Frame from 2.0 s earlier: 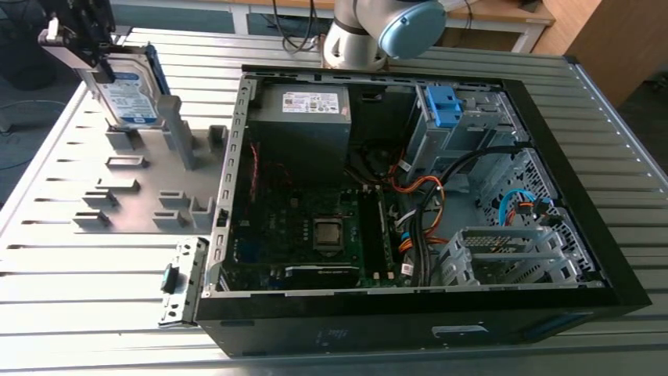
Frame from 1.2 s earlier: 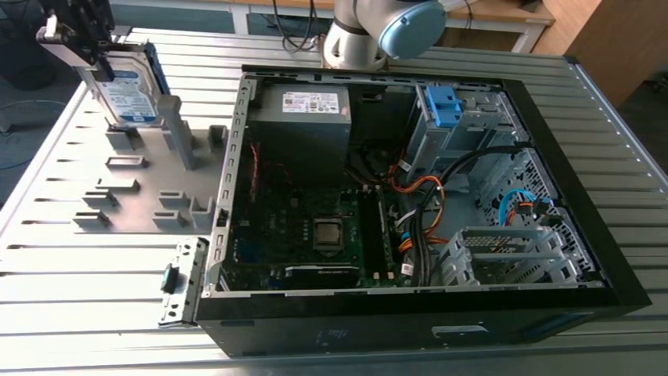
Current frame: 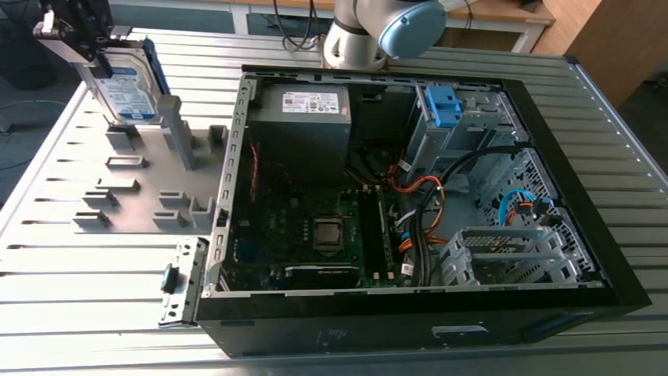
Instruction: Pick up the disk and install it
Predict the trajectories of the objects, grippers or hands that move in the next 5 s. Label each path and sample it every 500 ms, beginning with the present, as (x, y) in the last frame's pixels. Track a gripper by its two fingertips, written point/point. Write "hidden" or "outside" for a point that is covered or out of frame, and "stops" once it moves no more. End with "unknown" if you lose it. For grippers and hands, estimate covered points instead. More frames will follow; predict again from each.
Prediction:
gripper: (111, 64)/(105, 76) (110, 63)/(104, 75) (110, 62)/(103, 74) (109, 60)/(103, 72) (109, 59)/(102, 71) (108, 58)/(101, 70) (108, 57)/(101, 69) (107, 56)/(100, 68) stops

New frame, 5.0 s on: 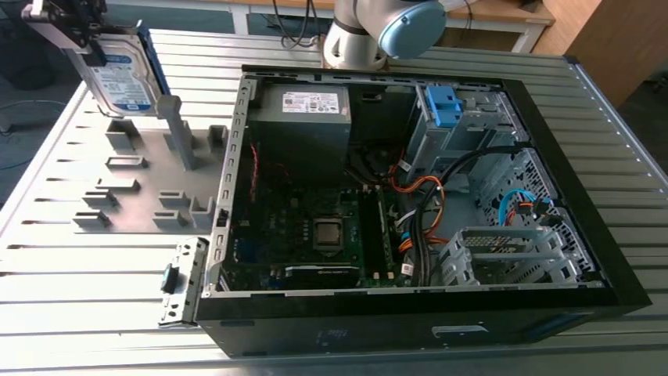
gripper: (105, 52)/(98, 64) (105, 51)/(98, 63) (104, 49)/(97, 61) (103, 48)/(96, 60) (102, 46)/(95, 58) (102, 45)/(94, 56) (101, 43)/(94, 55) (100, 42)/(93, 54) stops

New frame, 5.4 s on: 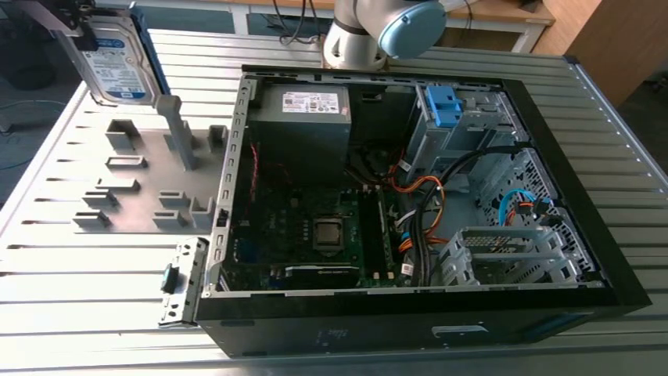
hard disk in blue caddy: (117, 57) (116, 56) (116, 55) (115, 54) (115, 53) (114, 52) (114, 50) (113, 49) stops
gripper: (98, 37)/(90, 49) (97, 36)/(90, 48) (97, 35)/(89, 47) (96, 33)/(89, 45) (95, 32)/(88, 44) (95, 30)/(87, 42) (94, 29)/(86, 41) (93, 27)/(85, 39) stops

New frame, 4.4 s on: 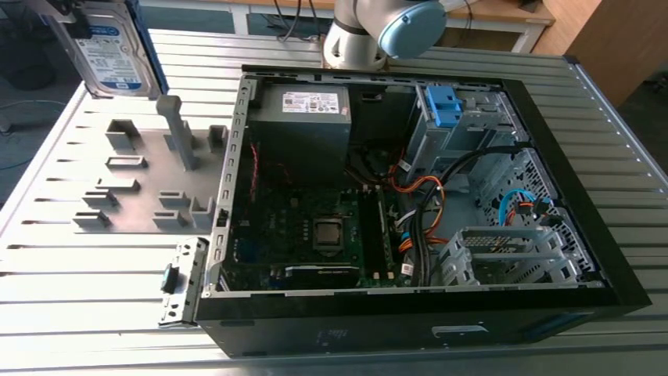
hard disk in blue caddy: (113, 47) (112, 45) (111, 44) (111, 42) (110, 42) (110, 40) (109, 39) (109, 37) stops
gripper: (92, 25)/(84, 37) (91, 23)/(83, 35) (90, 22)/(82, 33) (90, 20)/(81, 32) (89, 19)/(81, 30) (88, 17)/(80, 29) (88, 16)/(79, 28) (87, 14)/(78, 26) (86, 13)/(78, 24) stops

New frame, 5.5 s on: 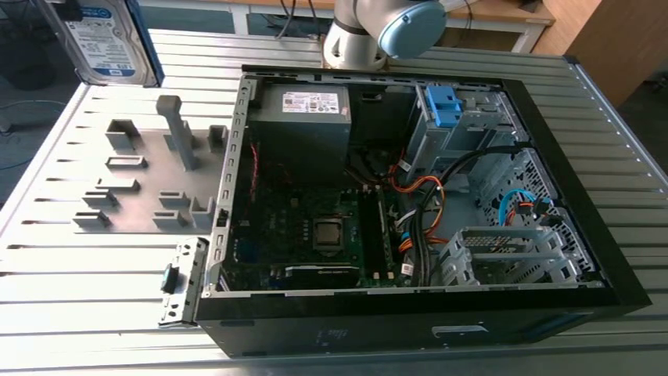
hard disk in blue caddy: (106, 31) (106, 29) (105, 27) (104, 25) (104, 24) (104, 23) (103, 21) (102, 20) stops
gripper: (83, 7)/(75, 19) (82, 5)/(73, 17) (81, 2)/(72, 14) (80, 1)/(71, 12) outside/(70, 10) outside/(69, 9) outside/(69, 7) outside/(68, 6) outside/(67, 4) stops

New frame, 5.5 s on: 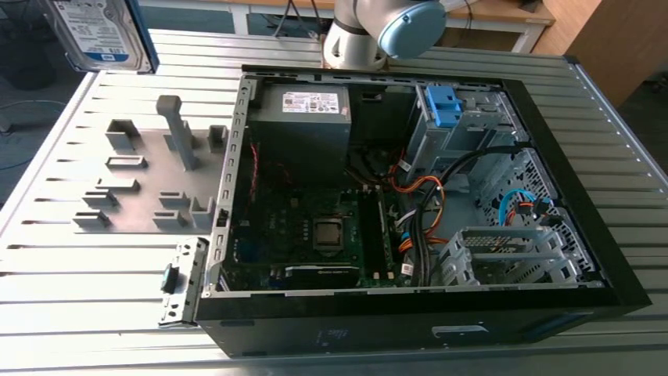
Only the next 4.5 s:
hard disk in blue caddy: (100, 15) (100, 13) (99, 12) (99, 10) (98, 9) (98, 8) (97, 6) stops

